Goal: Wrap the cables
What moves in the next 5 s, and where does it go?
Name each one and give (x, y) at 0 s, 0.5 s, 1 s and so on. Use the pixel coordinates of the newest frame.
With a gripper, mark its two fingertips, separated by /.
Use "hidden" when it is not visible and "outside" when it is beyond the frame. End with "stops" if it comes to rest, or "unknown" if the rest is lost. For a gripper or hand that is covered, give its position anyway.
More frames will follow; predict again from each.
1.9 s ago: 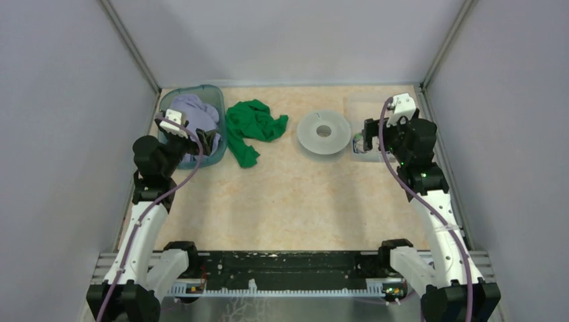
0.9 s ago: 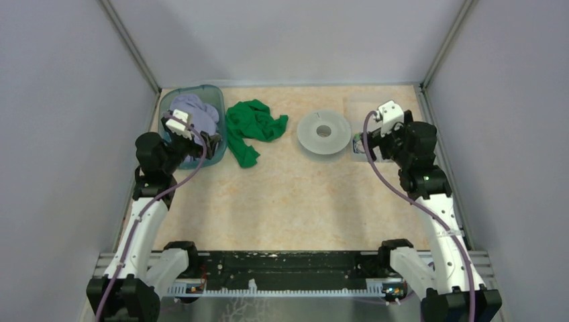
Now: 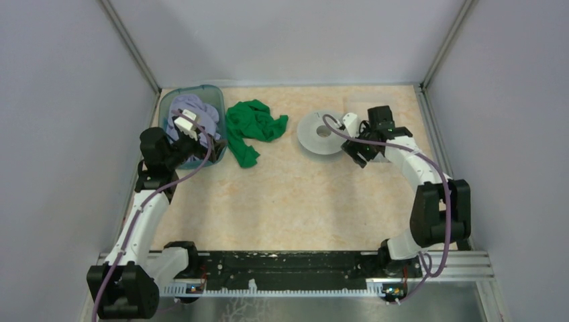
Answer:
grey round spool: (324, 133) (324, 133) (324, 133) (324, 133) (324, 133) (324, 133) (324, 133) (324, 133) (322, 136) (312, 155) (301, 173)
robot's right gripper: (355, 161)/(367, 147) (352, 161)/(359, 149) (358, 165)/(361, 160) (362, 170)/(366, 163) (364, 144)/(378, 136) (369, 148)/(384, 143) (341, 136)/(359, 126) (308, 148)/(323, 132) (307, 151)/(320, 135) (302, 171)/(310, 155) (290, 211)/(292, 191)

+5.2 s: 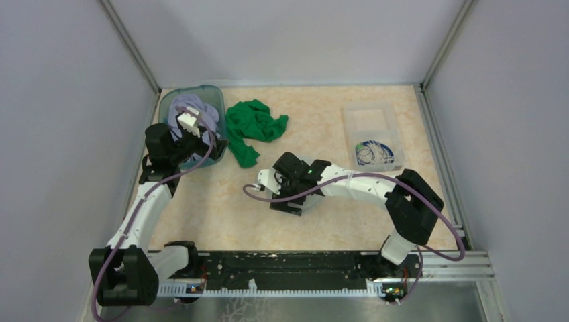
thin white cable: (376, 152) (376, 152) (376, 152) (377, 152) (372, 128) (343, 109) (313, 110) (295, 127) (299, 139) (283, 127) (272, 125)
robot's left gripper: (208, 129)/(228, 139) (207, 127)/(227, 139) (207, 127)/(228, 139) (208, 128)/(228, 140) (209, 128)/(229, 140) (238, 108)/(253, 128) (266, 111)/(274, 139) (273, 119)/(276, 142) (281, 128)/(283, 140) (277, 124)/(277, 124) (268, 100)/(268, 100)
robot's right gripper: (289, 211)/(292, 189) (292, 198)/(298, 172) (367, 145)/(390, 135) (373, 155)/(381, 152) (376, 125)/(377, 125) (346, 68)/(346, 68) (316, 101)/(316, 100) (307, 119)/(307, 119) (308, 125)/(308, 125) (322, 111)/(323, 109) (320, 113)/(338, 101)

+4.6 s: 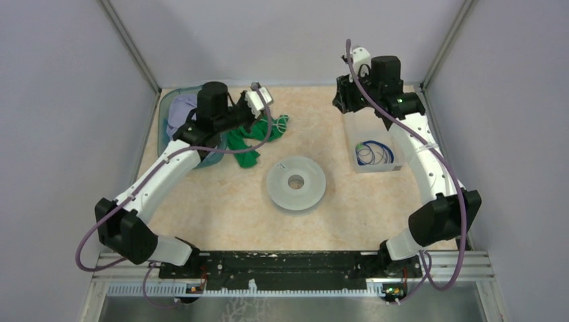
thin white cable: (277, 123) (270, 125) (274, 124) (277, 124) (280, 121) (293, 107) (306, 94) (314, 85) (301, 85) (297, 83) (272, 96)
robot's left gripper: (270, 112)/(270, 112) (271, 100)/(271, 100) (276, 102)/(276, 102) (279, 103)/(279, 103) (277, 102)/(277, 102) (265, 100)/(265, 100) (229, 84)/(229, 84) (191, 75)/(191, 75) (151, 70)/(151, 70) (142, 70)/(142, 70) (122, 70)/(122, 70)
robot's right gripper: (333, 102)/(342, 98) (311, 117)/(325, 103) (292, 120)/(304, 108) (293, 125)/(306, 116) (312, 123)/(317, 119) (351, 106)/(354, 104) (399, 91)/(406, 89) (433, 79)/(441, 76) (461, 76)/(470, 75) (473, 77)/(482, 76) (479, 81)/(488, 80)

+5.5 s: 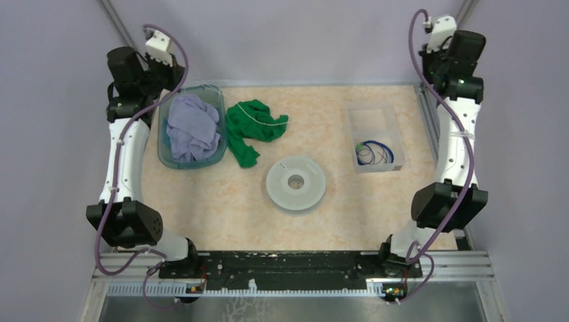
thin white cable: (245, 109) (254, 100) (272, 103) (297, 121) (301, 130) (303, 137) (305, 123) (306, 97) (309, 75) (313, 71) (313, 69)
robot's left gripper: (184, 69)/(184, 69) (211, 49)/(211, 49) (253, 54)/(253, 54) (283, 80)/(283, 80) (289, 92)/(289, 92) (290, 96)/(290, 96) (293, 101)/(293, 101) (294, 104)/(294, 104) (289, 110)/(295, 126) (311, 125)/(314, 141) (317, 133)/(321, 149)
robot's right gripper: (427, 68)/(429, 67) (364, 66)/(366, 65) (308, 75)/(318, 64) (277, 86)/(283, 77) (291, 84)/(292, 83) (304, 89)/(308, 84) (294, 113)/(300, 102) (299, 98)/(299, 97) (320, 56)/(320, 55) stops

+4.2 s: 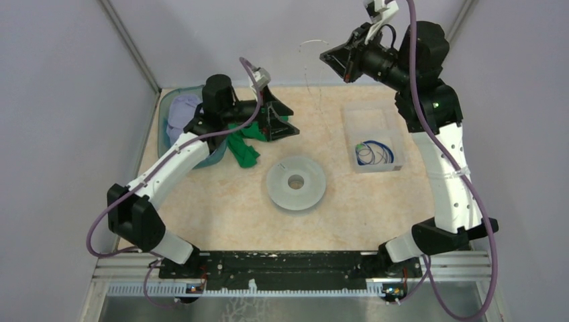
thin white cable: (312, 72) (313, 70) (314, 68) (312, 65) (312, 61) (314, 63) (311, 68) (314, 69) (320, 81) (317, 116) (308, 139)
robot's left gripper: (294, 114)/(300, 131) (313, 129)/(317, 145) (318, 138)/(321, 152) (324, 145)/(324, 161) (330, 141)/(332, 159) (328, 132)/(329, 155) (328, 131)/(329, 148) (330, 138)/(331, 146) (331, 146)/(331, 146) (301, 131)/(301, 131) (303, 133)/(303, 133)
robot's right gripper: (322, 54)/(322, 54) (323, 55)/(323, 55) (322, 55)/(322, 55) (322, 52)/(323, 52) (321, 53)/(321, 53) (322, 53)/(322, 53) (317, 63)/(317, 63) (319, 62)/(319, 62) (333, 67)/(334, 67) (325, 98)/(340, 93) (313, 126)/(322, 111)

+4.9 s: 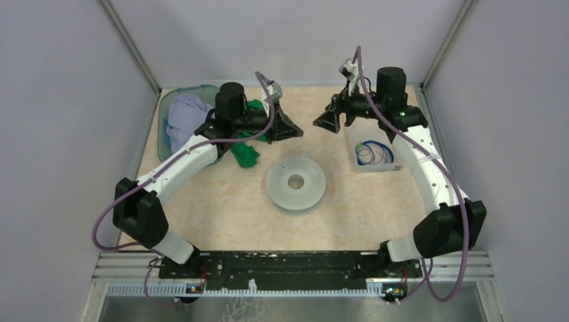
thin white cable: (309, 139) (307, 142) (306, 145) (302, 145) (297, 133) (299, 121) (289, 117) (276, 123) (276, 133) (284, 147) (288, 156)
robot's left gripper: (303, 133)/(303, 133) (305, 135)/(305, 135) (302, 131)/(302, 131) (300, 129)/(300, 130) (287, 124)/(287, 124) (272, 121)/(272, 122) (262, 126)/(268, 137) (261, 142)/(261, 142) (264, 148)/(264, 148) (279, 163)/(279, 163) (284, 164)/(284, 164)
robot's right gripper: (313, 122)/(325, 108) (311, 140)/(314, 125) (309, 144)/(309, 144) (316, 138)/(316, 138) (337, 130)/(337, 130) (367, 117)/(368, 117) (372, 101)/(373, 101) (372, 97)/(374, 97) (322, 121)/(333, 108) (281, 123)/(282, 107) (273, 138)/(272, 124)

